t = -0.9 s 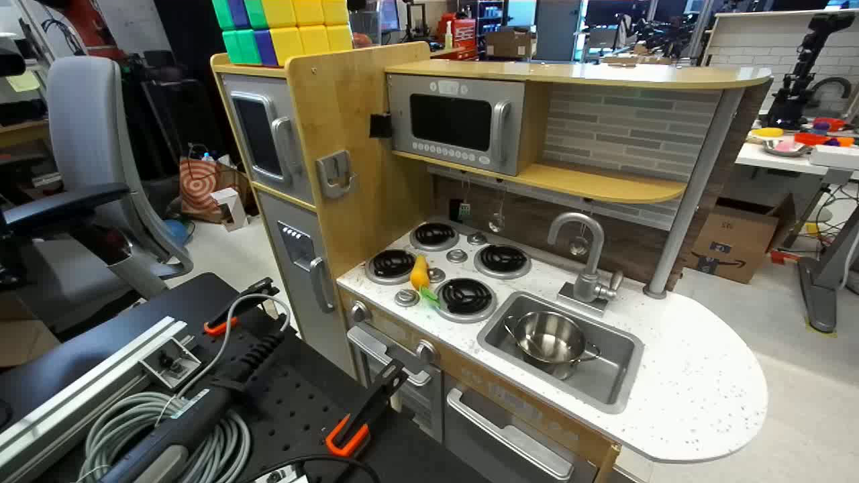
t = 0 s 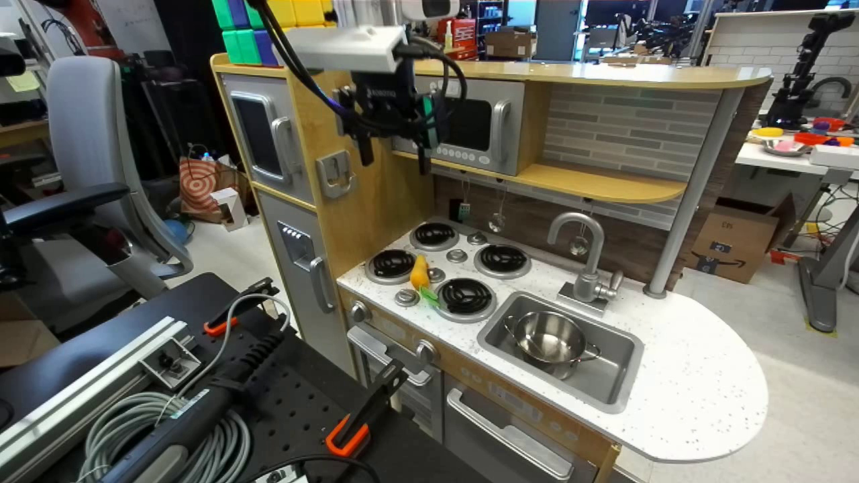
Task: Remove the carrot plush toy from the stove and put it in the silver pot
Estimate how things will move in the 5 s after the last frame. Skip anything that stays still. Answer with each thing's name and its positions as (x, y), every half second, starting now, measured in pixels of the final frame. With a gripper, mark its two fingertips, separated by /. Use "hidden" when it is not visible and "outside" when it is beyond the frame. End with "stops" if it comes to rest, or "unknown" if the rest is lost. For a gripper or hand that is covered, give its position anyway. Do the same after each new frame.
gripper: (425, 172)/(372, 165) (454, 196)/(404, 192) (458, 202)/(402, 206) (452, 215)/(398, 221) (460, 221)/(408, 229) (440, 242)/(399, 255) (441, 258)/(404, 269) (442, 264)/(406, 273) (431, 282)/(405, 285) (423, 277)/(416, 278) (512, 263)/(512, 263)

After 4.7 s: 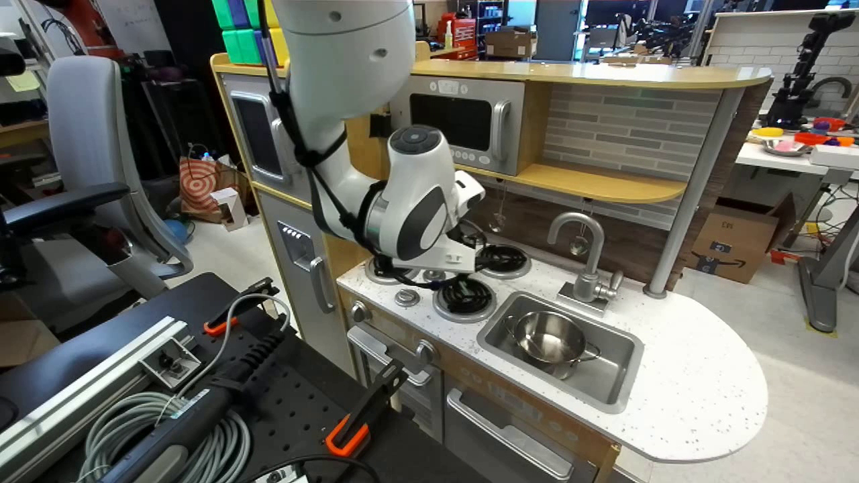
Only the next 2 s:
orange carrot plush toy: hidden hidden (566, 294) (546, 341) (545, 341)
gripper: (447, 263)/(446, 263) (559, 281)/(559, 281) (592, 302)/(576, 297) (574, 283)/(534, 268) (533, 272)/(485, 252)

